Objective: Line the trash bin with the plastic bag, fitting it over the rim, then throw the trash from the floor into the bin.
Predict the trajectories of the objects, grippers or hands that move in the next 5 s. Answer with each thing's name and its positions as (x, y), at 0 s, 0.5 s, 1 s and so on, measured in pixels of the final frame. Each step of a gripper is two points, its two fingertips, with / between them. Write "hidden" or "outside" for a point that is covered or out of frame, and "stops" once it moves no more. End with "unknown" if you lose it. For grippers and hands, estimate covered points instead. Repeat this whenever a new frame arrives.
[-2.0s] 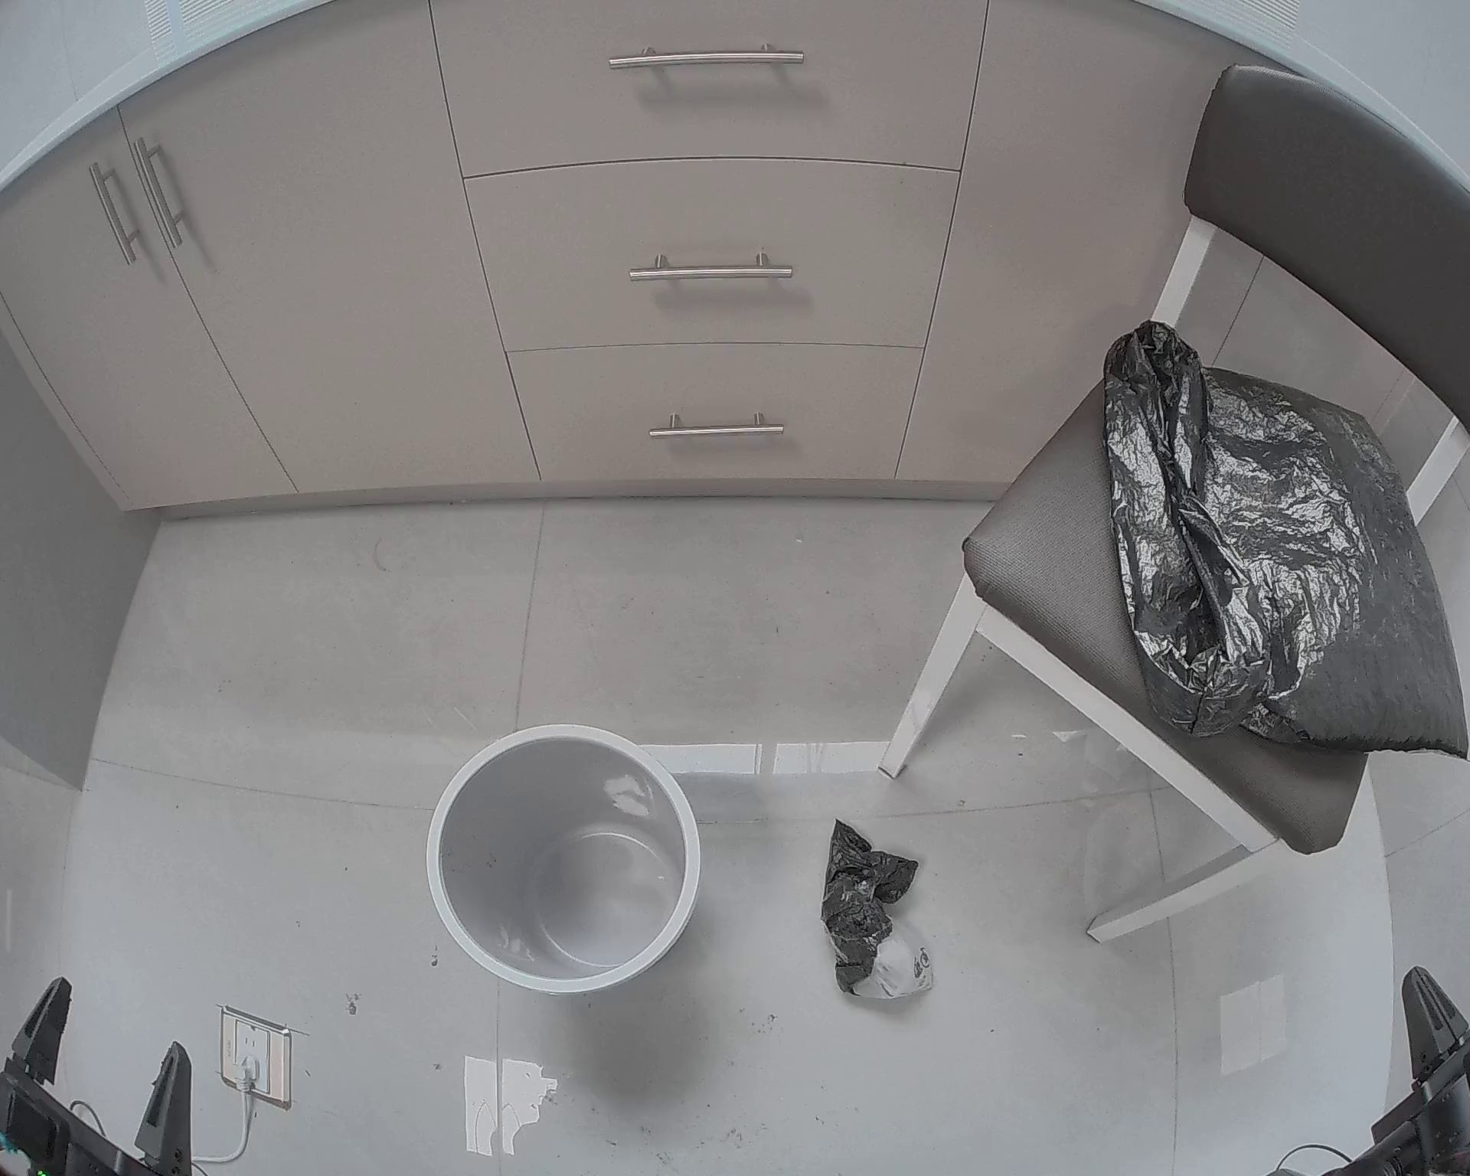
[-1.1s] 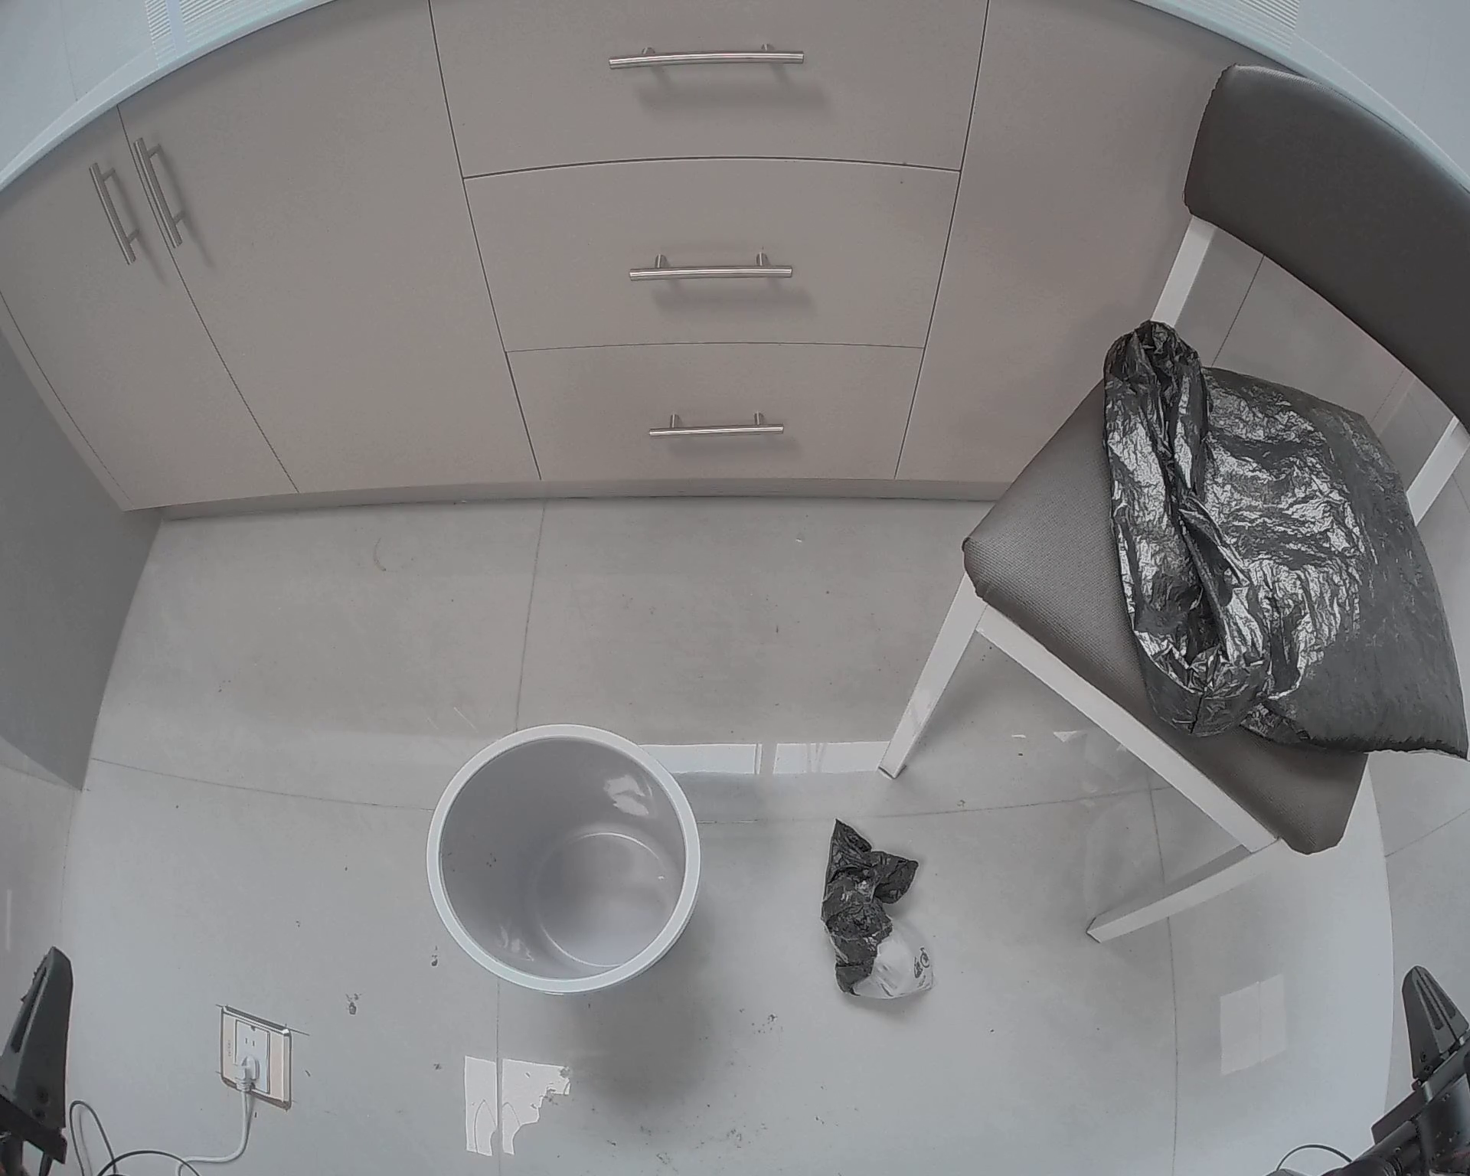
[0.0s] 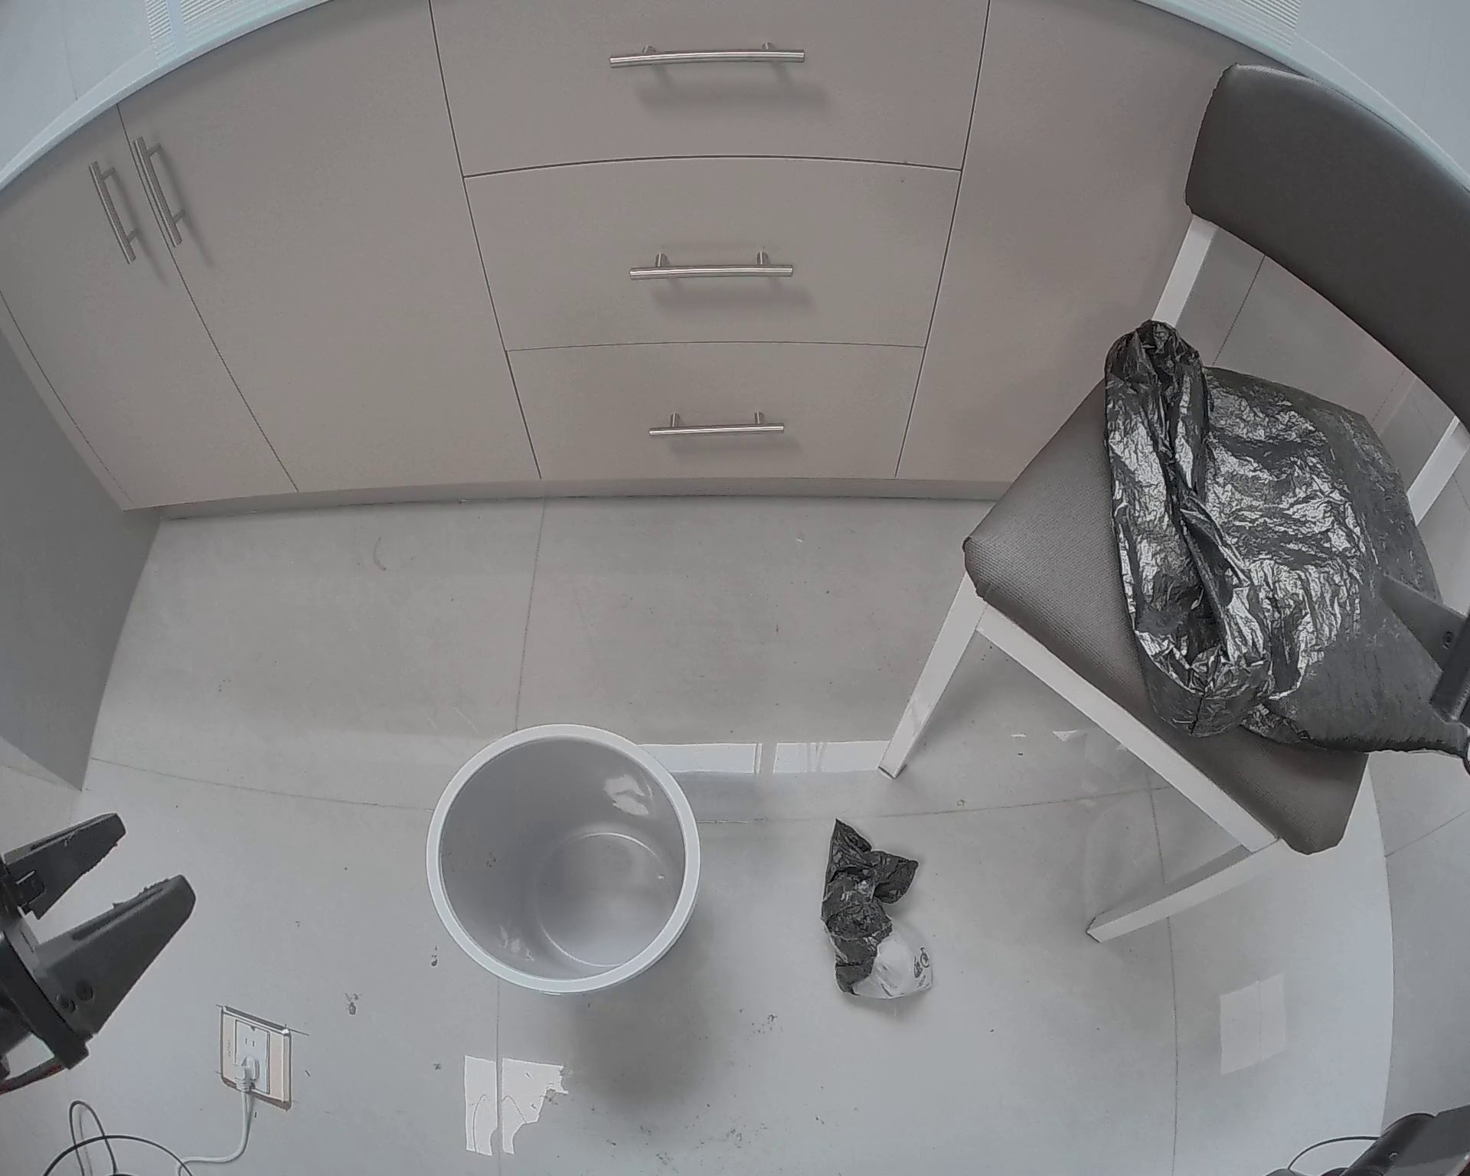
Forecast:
black plastic bag: (1268, 556) (1268, 556) (1268, 556) (1268, 556) (1268, 556) (1272, 558) (1263, 547) (1249, 558) (1245, 579) (1199, 652) (1219, 680)
robot's left gripper: (118, 826)/(181, 889) (199, 829)/(277, 873) (217, 863)/(300, 907) (220, 871)/(304, 916) (222, 858)/(305, 906) (224, 867)/(307, 915) (208, 860)/(287, 913) (197, 855)/(272, 915) (213, 882)/(286, 956) (290, 937)/(355, 1018) (397, 840)/(473, 890)
robot's right gripper: (1391, 570)/(1394, 571) (1266, 583)/(1308, 593) (1191, 573)/(1289, 598) (1204, 602)/(1299, 628) (1185, 611)/(1279, 636) (1219, 632)/(1239, 637) (1240, 589)/(1245, 590) (1182, 583)/(1185, 586) (1226, 565)/(1225, 569) (1287, 642)/(1284, 644) (1387, 624)/(1381, 626)

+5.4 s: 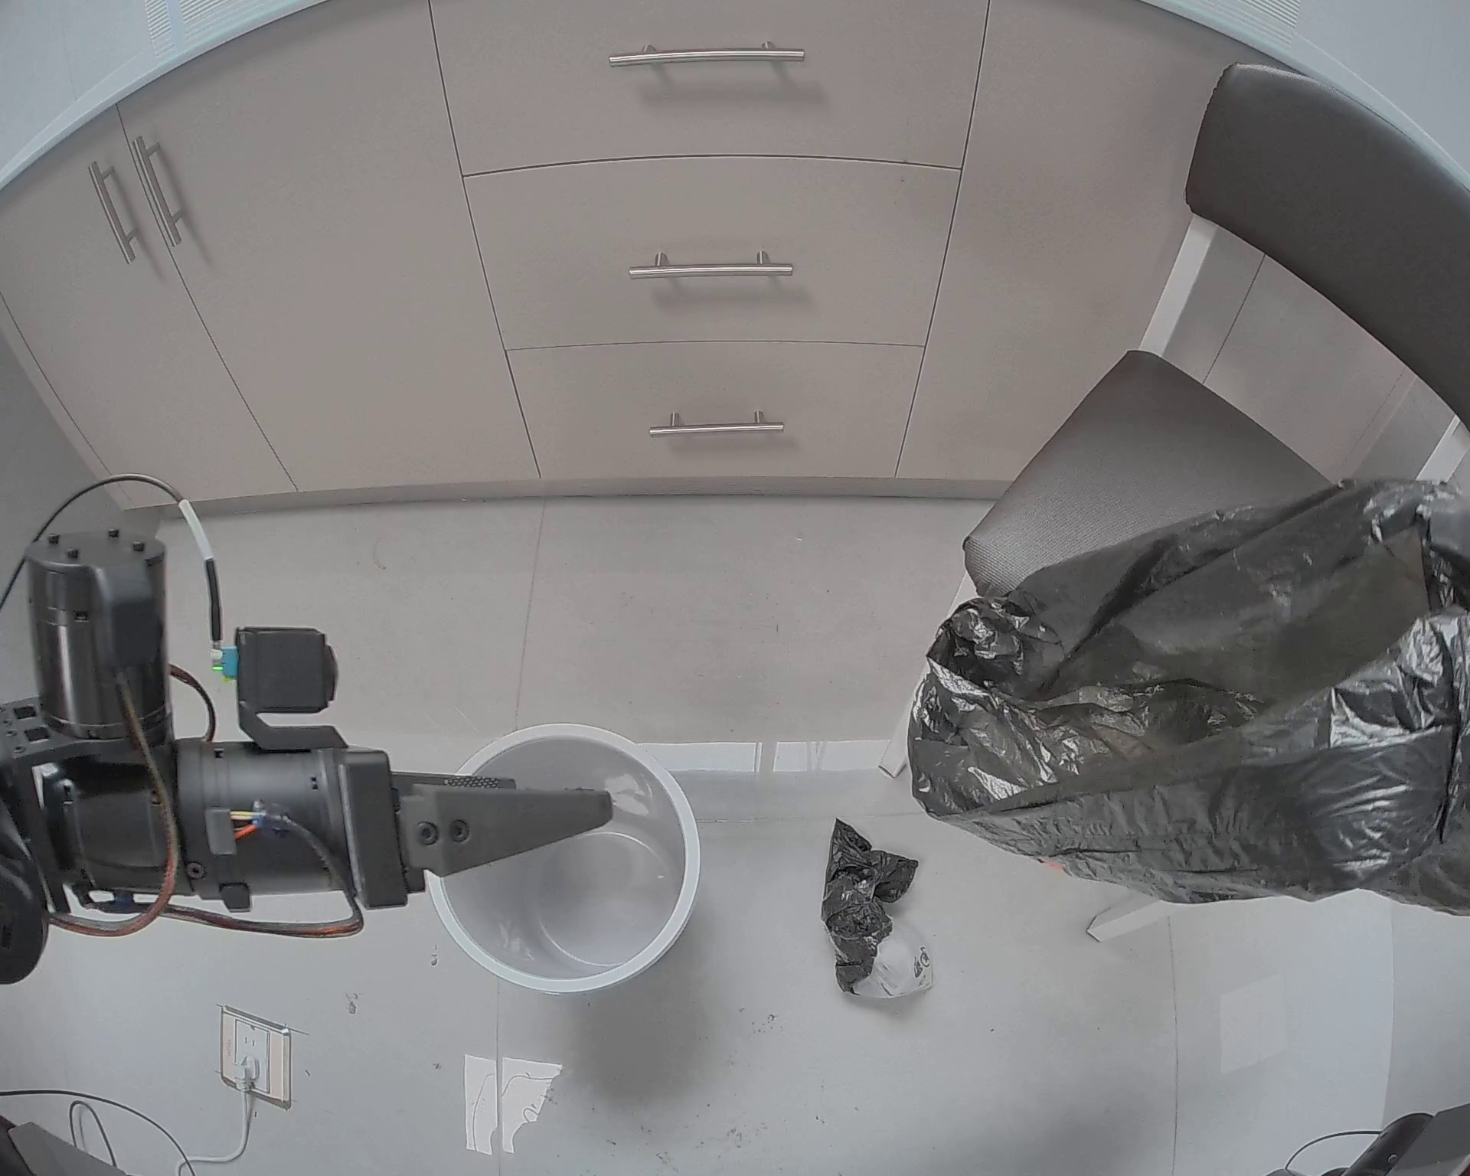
black plastic bag: (1236, 703) (1224, 672) (1196, 701) (1193, 737) (1194, 759) (1194, 778) (1153, 781) (927, 735) (740, 762) (579, 838) (545, 903)
robot's left gripper: (510, 790)/(600, 808) (614, 761)/(703, 729) (741, 754)/(842, 714) (818, 799)/(929, 770) (863, 829)/(980, 804) (934, 806)/(941, 805) (884, 785)/(890, 784) (587, 747)/(590, 746) (404, 790)/(406, 790) (360, 831)/(363, 830) (382, 923)/(384, 922)
robot's right gripper: (1448, 508)/(1441, 511) outside/(1465, 432) outside outside outside outside outside (1308, 232)/(1298, 242) (764, 420)/(767, 427) (481, 628)/(489, 630) (468, 745)/(477, 747)

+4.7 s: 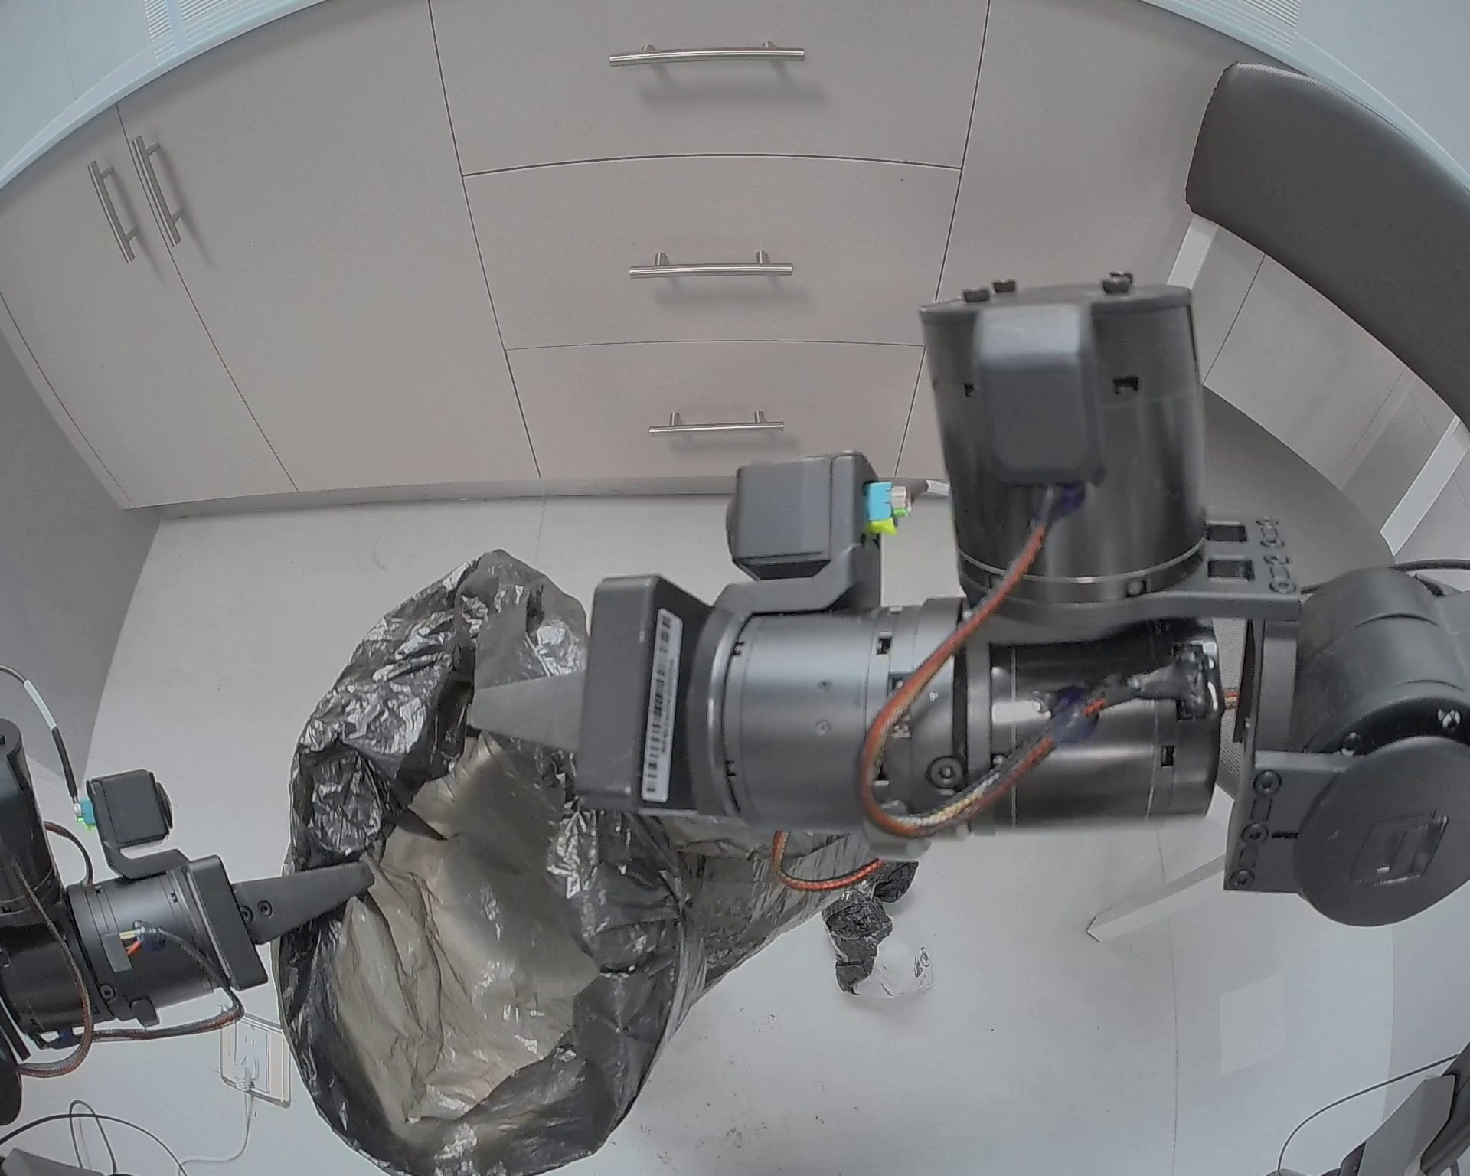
black plastic bag: (514, 868) (548, 913) (510, 910) (485, 916) (488, 891) (503, 864) (519, 845) (524, 843) (535, 849) (538, 856) (540, 863)
robot's left gripper: (363, 874)/(366, 873) (392, 925)/(394, 923) (389, 896)/(392, 894) (361, 891)/(364, 889) (351, 846)/(354, 844) (356, 824)/(359, 822) (365, 804)/(368, 802) (389, 812)/(393, 811) (412, 826)/(415, 825) (413, 838)/(417, 837) (409, 841)/(413, 839)
robot's right gripper: (470, 687)/(478, 689) (453, 742)/(462, 743) (299, 856)/(307, 856) (328, 864)/(336, 864) (377, 794)/(384, 793) (425, 812)/(432, 811) (508, 751)/(514, 750) (517, 796)/(523, 795) (553, 795)/(559, 794) (563, 807)/(568, 806) (572, 818)/(577, 817)

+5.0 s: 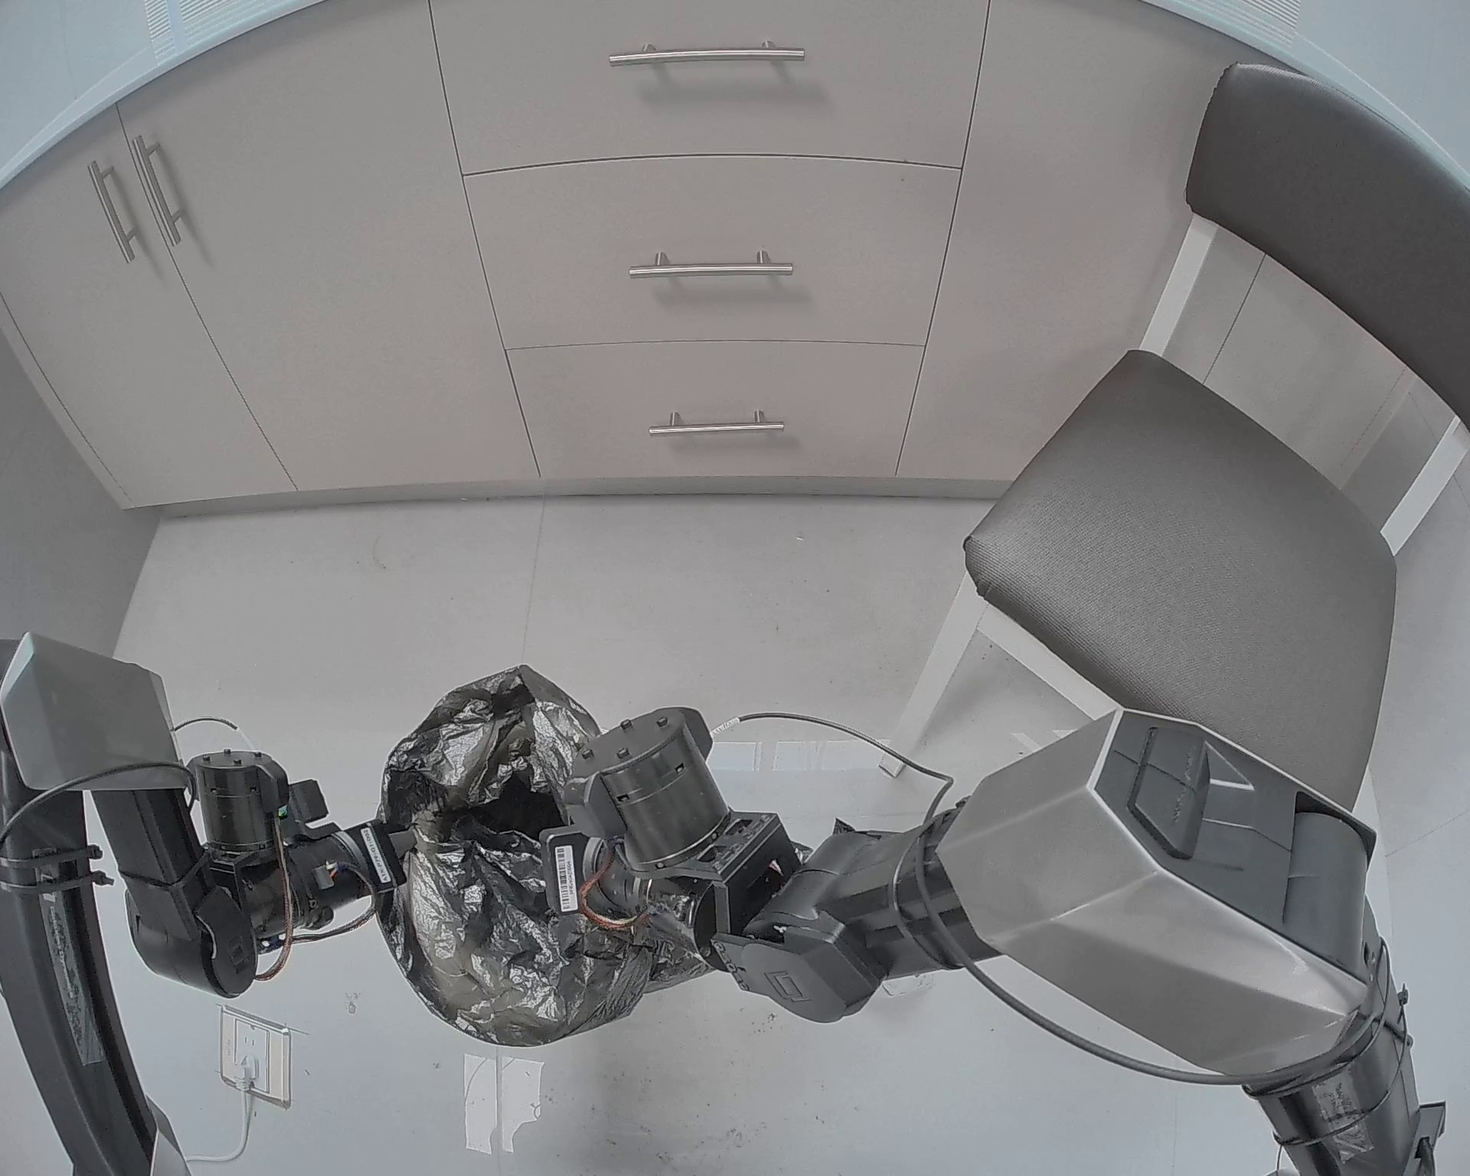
black plastic bag: (540, 864) (544, 864) (546, 862) (550, 862) (555, 863) (558, 860) (563, 851) (569, 840) (575, 831) stops
robot's left gripper: (410, 841)/(413, 839) (371, 851)/(444, 830) (341, 844)/(424, 840) (324, 855)/(411, 850) (319, 866)/(408, 862) (334, 855)/(424, 851) (342, 807)/(441, 801) (426, 902)/(527, 926) (474, 931)/(575, 975) (526, 873)/(629, 927) (532, 870)/(635, 917)
robot's right gripper: (572, 818)/(577, 817) (573, 824)/(579, 823) (582, 821)/(587, 820) (584, 823)/(589, 822) (585, 830)/(590, 829) (585, 827)/(591, 826) (579, 803)/(584, 802) (590, 744)/(596, 743) (578, 736)/(584, 735) (560, 735)/(566, 734) (554, 724)/(560, 724)

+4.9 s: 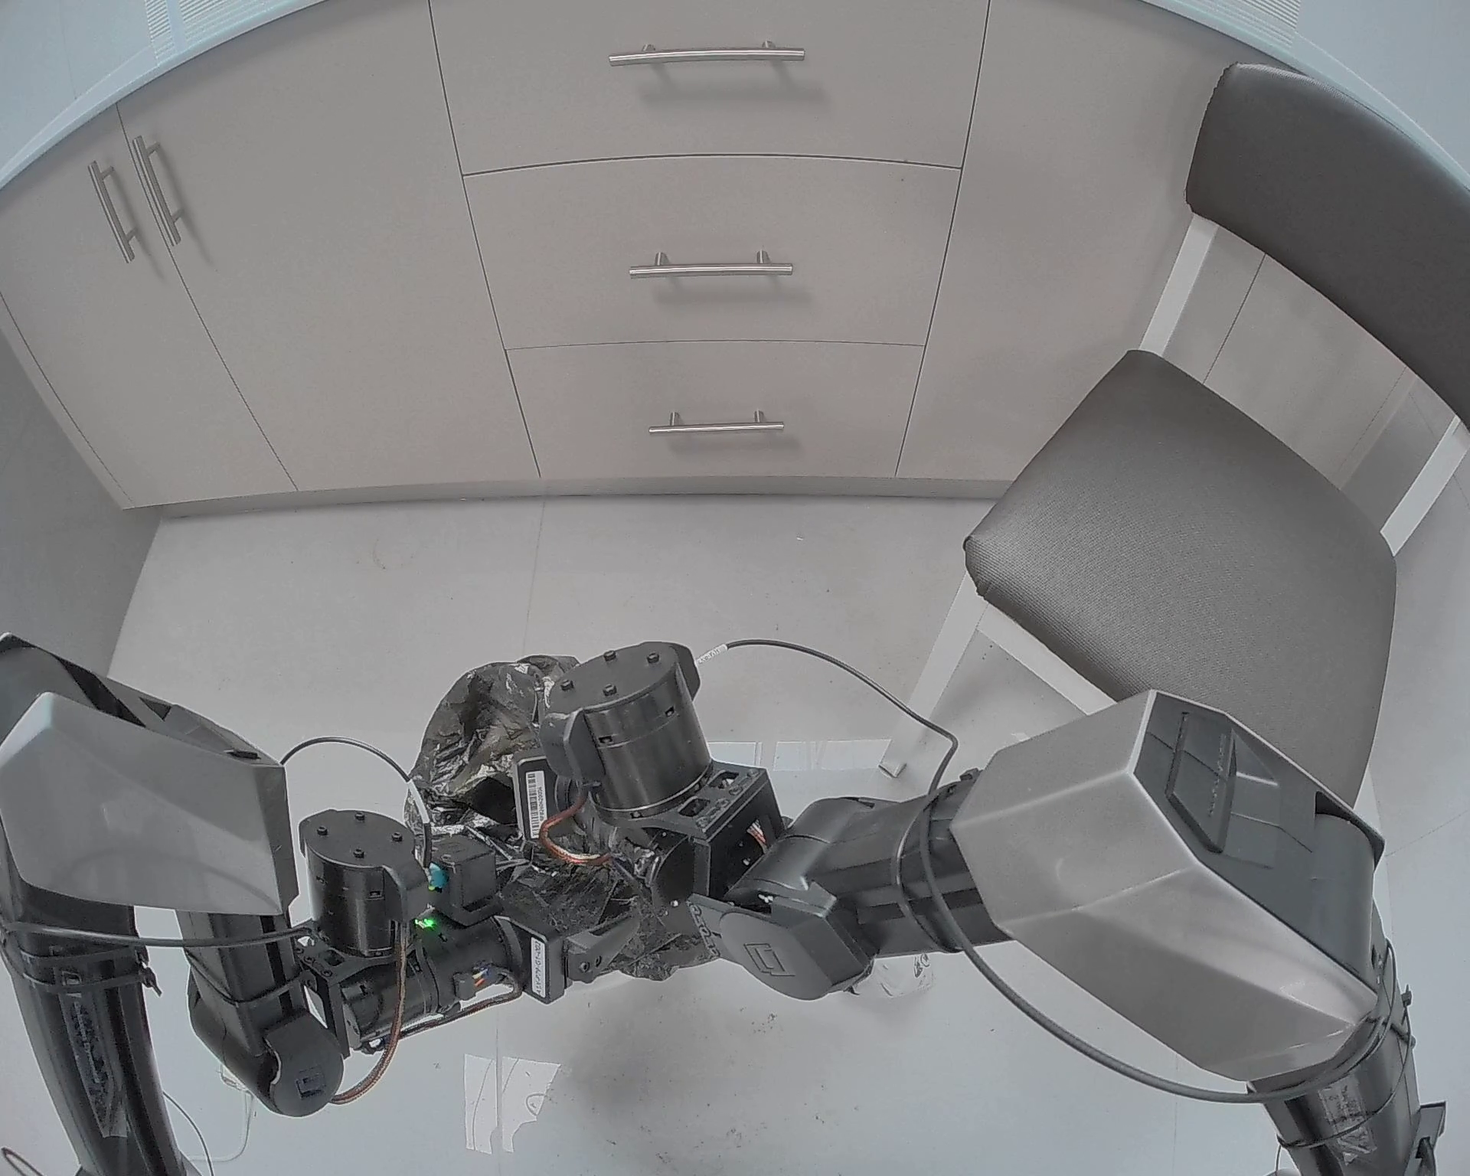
robot's left gripper: (530, 872)/(633, 920) (571, 898)/(587, 906) (572, 910)/(577, 912) (569, 903)/(574, 905) (559, 891)/(564, 892) stops
robot's right gripper: (556, 725)/(562, 725) (553, 723)/(559, 722) (549, 725)/(571, 721) (503, 753)/(641, 728) (662, 775)/(790, 740) (759, 819)/(864, 756) (752, 860)/(852, 791) (730, 882)/(824, 808) (716, 876)/(808, 803) (738, 832)/(833, 763) (725, 839)/(818, 768)

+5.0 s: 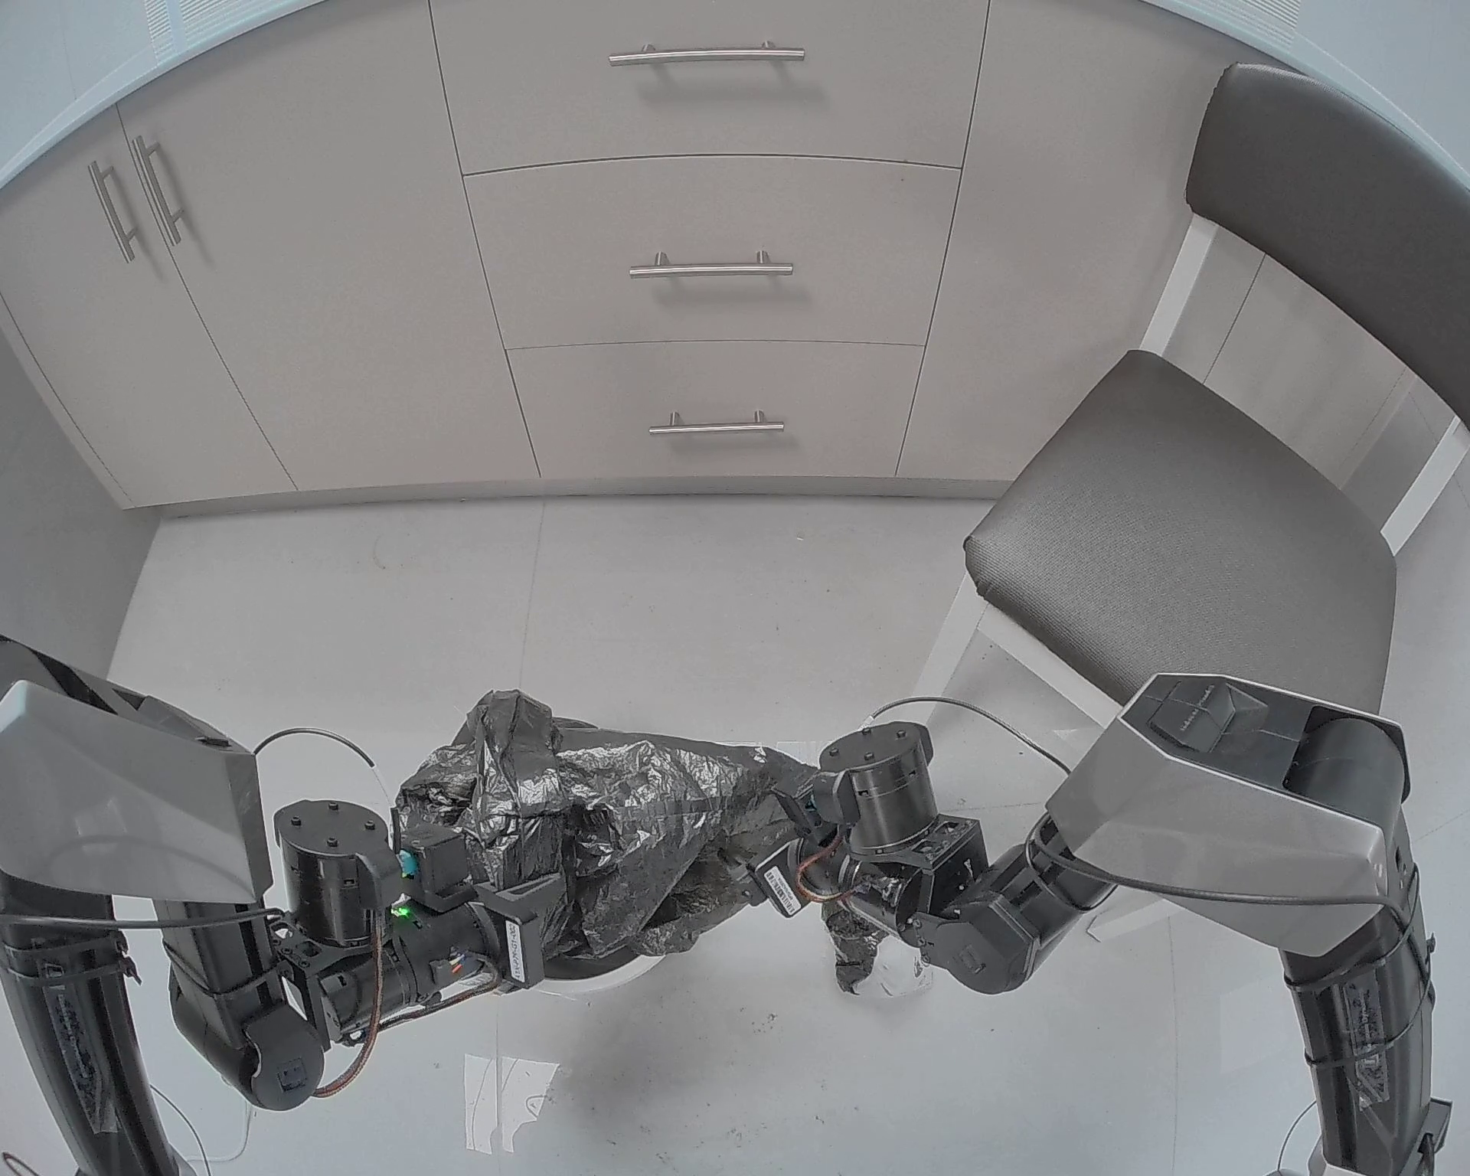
black plastic bag: (581, 836) (577, 836) (559, 838) (541, 840) (529, 841) (527, 841) (529, 843) (532, 844) stops
robot's left gripper: (552, 883)/(557, 884) (552, 882)/(557, 884) (552, 880)/(557, 882) (552, 876)/(556, 878) (537, 851)/(542, 853) stops
robot's right gripper: (725, 839)/(818, 768) (741, 822)/(769, 800) (710, 825)/(714, 822) (628, 834)/(632, 831) (575, 874)/(579, 871) (561, 866)/(565, 863) (584, 866)/(588, 863) (534, 881)/(625, 822) (551, 884)/(652, 820) (590, 883)/(698, 814) (611, 814)/(726, 751)

